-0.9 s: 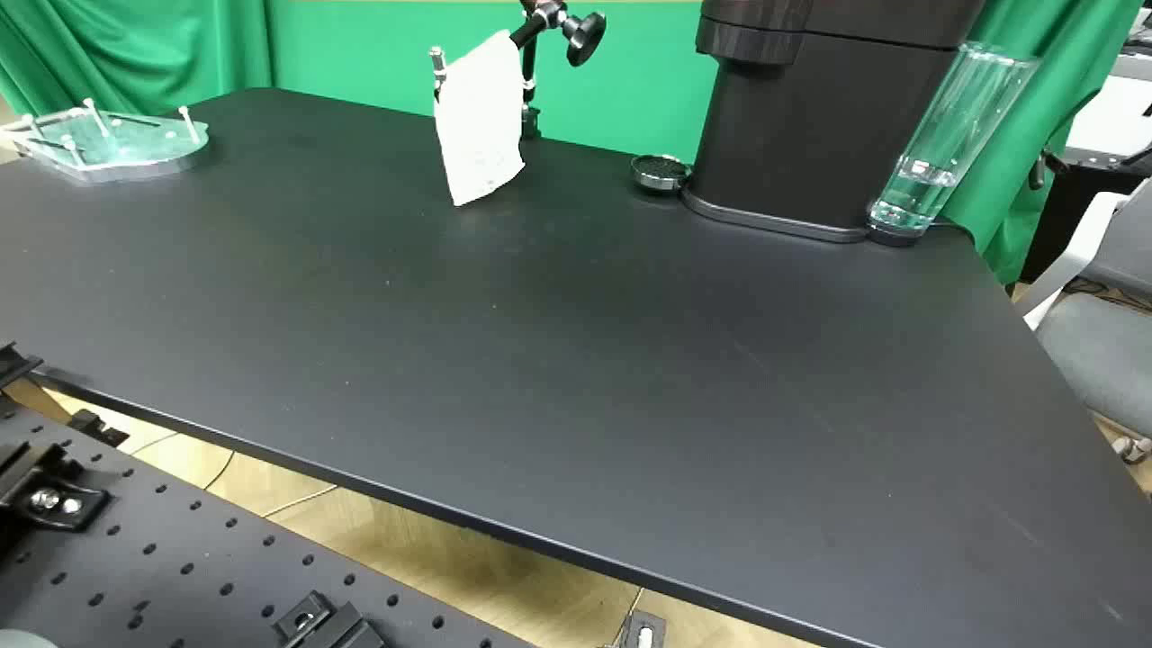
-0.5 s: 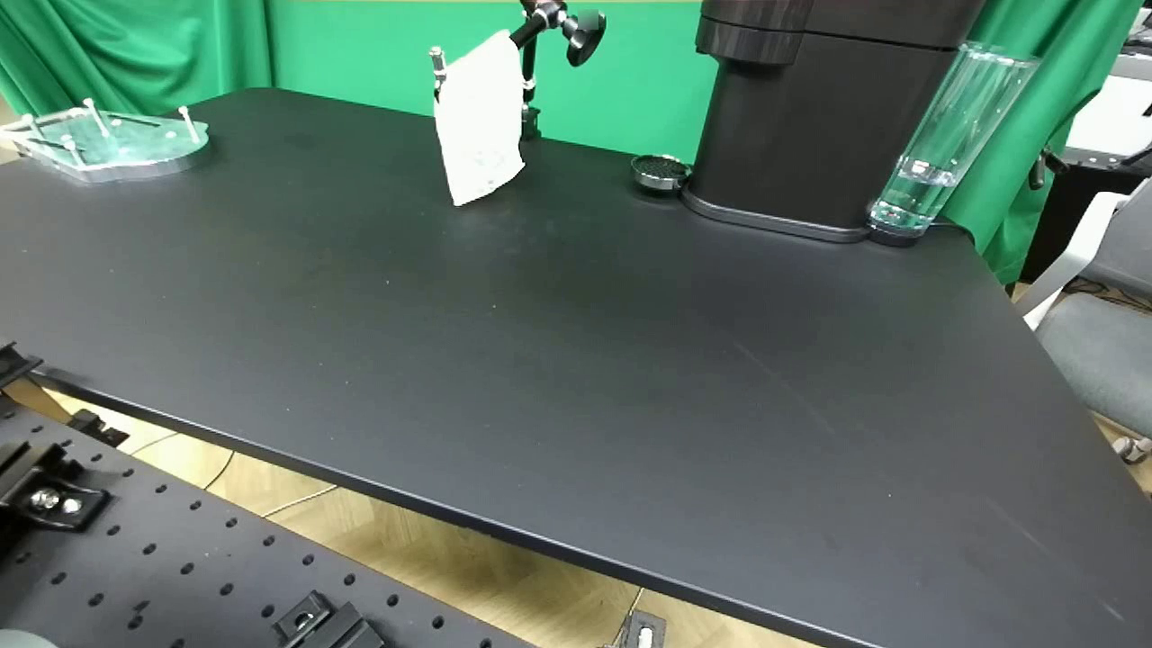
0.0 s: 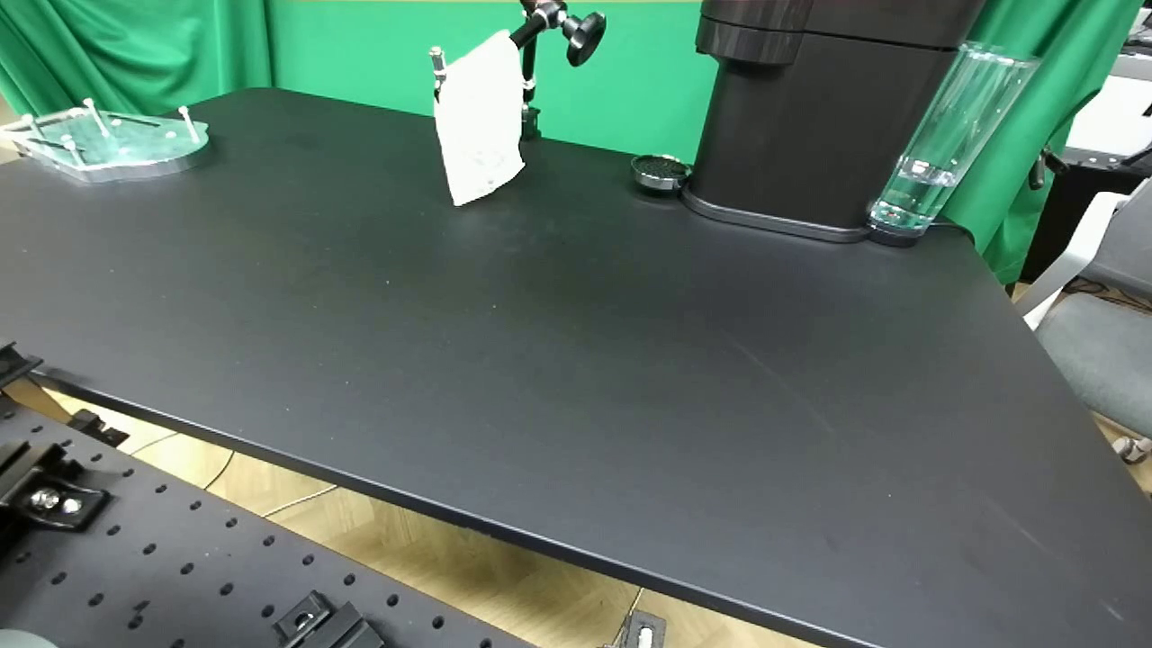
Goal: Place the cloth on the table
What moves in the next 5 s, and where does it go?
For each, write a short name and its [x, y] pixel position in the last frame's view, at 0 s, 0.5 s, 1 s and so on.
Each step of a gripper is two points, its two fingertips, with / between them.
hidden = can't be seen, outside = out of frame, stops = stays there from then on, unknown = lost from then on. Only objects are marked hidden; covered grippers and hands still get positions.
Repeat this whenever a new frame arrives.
white cloth: [479, 117] [479, 117] [479, 117] [479, 117] [479, 117] [479, 117] [479, 117] [480, 117] [482, 120] [491, 124] [518, 128]
gripper: outside outside outside outside/[464, 11] [523, 11]/[458, 42] [510, 45]/[454, 78] [519, 65]/[468, 99] [510, 82]/[483, 102] [492, 89]/[490, 90] [508, 82]/[507, 82] [534, 71]/[533, 71]

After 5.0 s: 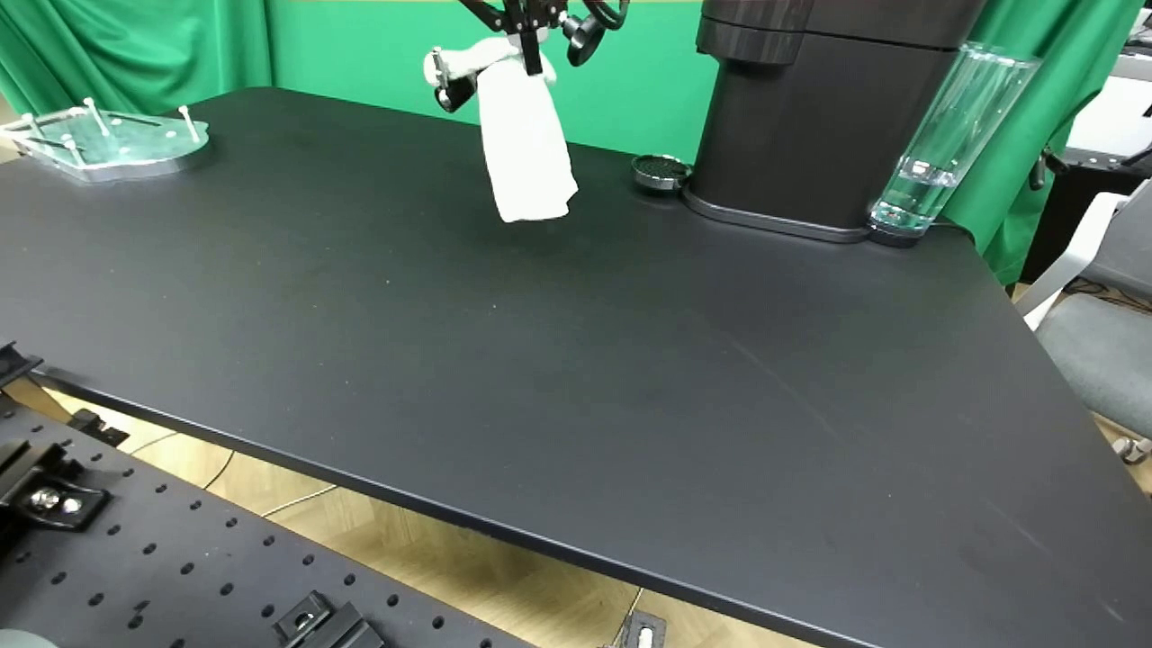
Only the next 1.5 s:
white cloth: [518, 128] [529, 199] [530, 230] [531, 241]
gripper: [534, 71]/[533, 71] [536, 131]/[534, 131] [541, 138]/[507, 140] [528, 123]/[445, 125]

